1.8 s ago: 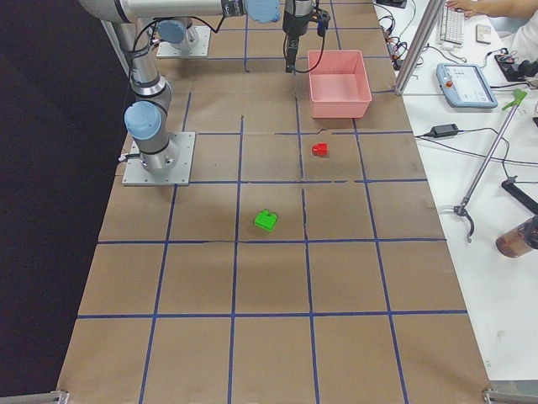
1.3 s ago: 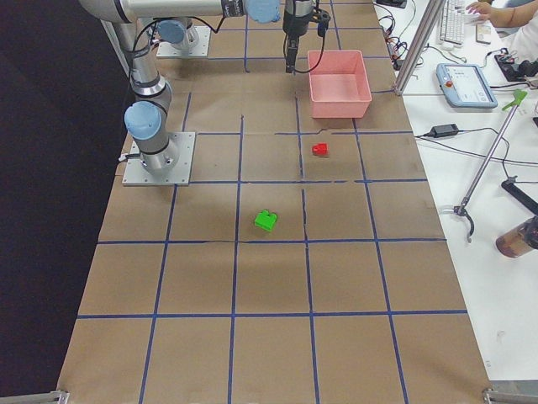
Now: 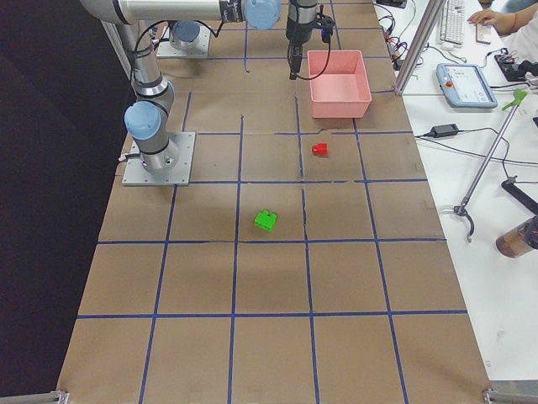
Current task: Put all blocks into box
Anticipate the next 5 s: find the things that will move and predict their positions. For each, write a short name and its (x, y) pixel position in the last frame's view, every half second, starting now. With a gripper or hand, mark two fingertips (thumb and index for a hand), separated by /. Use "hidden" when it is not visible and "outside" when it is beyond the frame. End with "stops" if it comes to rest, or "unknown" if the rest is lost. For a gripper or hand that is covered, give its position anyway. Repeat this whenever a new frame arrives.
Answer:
blue block: hidden hidden hidden hidden hidden (275, 12) (290, 7) (305, 1) (319, 25) (333, 50) (336, 63)
robot's left gripper: outside outside outside/(266, 2) (275, 7)/(271, 15) (275, 13)/(271, 20) (274, 15)/(272, 21) (281, 7)/(278, 12) outside/(302, 3) (329, 23)/(322, 28) (342, 55)/(335, 62) (342, 62)/(334, 69)
robot's right gripper: (294, 64)/(293, 81) (300, 90)/(303, 110) (294, 123)/(297, 146) (274, 170)/(269, 196) (268, 198)/(253, 220) (269, 204)/(248, 219) (272, 204)/(252, 220) (274, 211)/(259, 230) (274, 208)/(262, 228) (273, 210)/(261, 230) (272, 212)/(260, 230)

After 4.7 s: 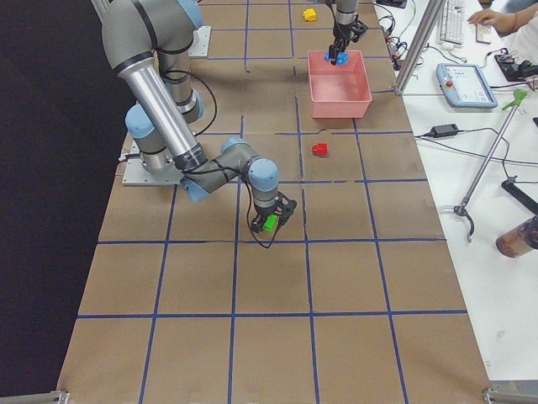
green block: (269, 221) (275, 215) (282, 209) (288, 203) (318, 142) (331, 112) (336, 98) (340, 84) hidden hidden hidden
blue block: (337, 58) (336, 65) (334, 72) (333, 79) hidden hidden hidden (333, 79) hidden hidden hidden
yellow block: (309, 14) (309, 14) (309, 14) (309, 14) (309, 14) (309, 14) (309, 14) (309, 14) (314, 13) (319, 12) (325, 19)
robot's left gripper: (341, 62)/(335, 68) (343, 54)/(333, 64) (335, 20)/(329, 30) (320, 5)/(310, 11) (322, 1)/(309, 6) (320, 9)/(307, 13) (317, 13)/(304, 17) (314, 16)/(302, 20) (313, 15)/(305, 18) (319, 9)/(311, 13) (331, 18)/(324, 25)
robot's right gripper: (273, 211)/(260, 230) (271, 214)/(260, 229) (272, 215)/(263, 227) (296, 187)/(289, 201) (324, 128)/(320, 142) (337, 79)/(336, 91) (343, 78)/(343, 88) (341, 78)/(342, 91) (342, 72)/(344, 88) (352, 98)/(354, 115) (337, 121)/(336, 138)

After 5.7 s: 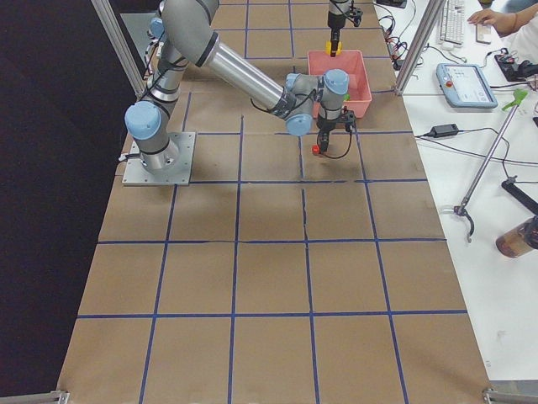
red block: (319, 149) (321, 148) (326, 142) (339, 125) (348, 107) (348, 90) (346, 79) (350, 75) hidden hidden hidden
yellow block: (334, 47) (321, 62) (313, 72) hidden hidden (313, 72) stops
human hand: (479, 23)/(468, 20) (479, 23)/(468, 20) (479, 23)/(468, 20) (479, 23)/(468, 20) (479, 23)/(468, 20) (479, 23)/(468, 20) (479, 23)/(468, 20) (479, 23)/(468, 20) (482, 21)/(472, 18) (486, 19)/(478, 15) (490, 16)/(484, 13)
robot's left gripper: (334, 50)/(334, 58) (328, 54)/(330, 63) (320, 29)/(322, 40) outside/(303, 1) outside outside stops
robot's right gripper: (320, 138)/(319, 154) (315, 144)/(315, 154) (318, 145)/(317, 152) (332, 134)/(331, 140) (341, 98)/(341, 105) (338, 77)/(338, 82) (341, 75)/(342, 84) (344, 66)/(344, 81) (342, 65)/(343, 80) (330, 73)/(330, 87) (327, 69)/(326, 85)

